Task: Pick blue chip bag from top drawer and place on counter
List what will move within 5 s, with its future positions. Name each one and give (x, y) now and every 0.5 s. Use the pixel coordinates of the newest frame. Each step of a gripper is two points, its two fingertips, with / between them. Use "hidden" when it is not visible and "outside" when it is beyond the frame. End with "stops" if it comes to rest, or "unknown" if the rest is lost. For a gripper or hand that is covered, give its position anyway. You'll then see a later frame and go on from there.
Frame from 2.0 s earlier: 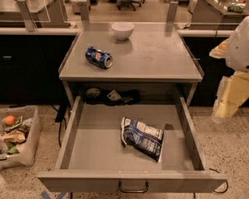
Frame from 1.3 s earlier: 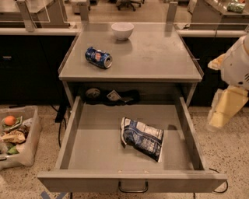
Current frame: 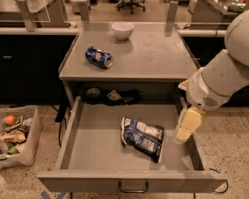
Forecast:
robot gripper: (179, 141)/(179, 86) (163, 142)/(165, 88) (153, 147)/(155, 94) (145, 154)/(148, 105) (137, 164)/(141, 117) (135, 161)/(140, 116) (131, 154)/(139, 112) (133, 154)/(143, 115) (135, 155)/(147, 118) (133, 153)/(145, 118) (130, 151)/(142, 117)

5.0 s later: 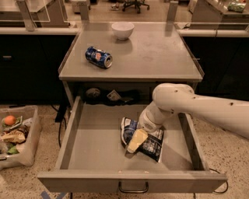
blue chip bag: (142, 138) (142, 138) (142, 139) (141, 138) (139, 136) (132, 111) (125, 86) (124, 65) (124, 56) (128, 58) (135, 65)
robot gripper: (130, 151)/(142, 117) (126, 151)/(139, 119) (126, 147)/(135, 126) (128, 141)/(132, 131) (126, 136)/(130, 127) (119, 110)/(123, 101) (112, 84)/(116, 74) (111, 63)/(115, 54) (111, 56)/(115, 47) (115, 58)/(119, 49) (123, 65)/(126, 57)

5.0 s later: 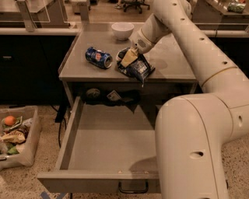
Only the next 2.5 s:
blue chip bag: (135, 65) (137, 60) (139, 58) (142, 57) stops
robot gripper: (123, 65)/(126, 57) (125, 60)/(129, 52) (128, 57)/(131, 49) (129, 55)/(133, 47) (129, 56)/(132, 47) (128, 57)/(132, 47)

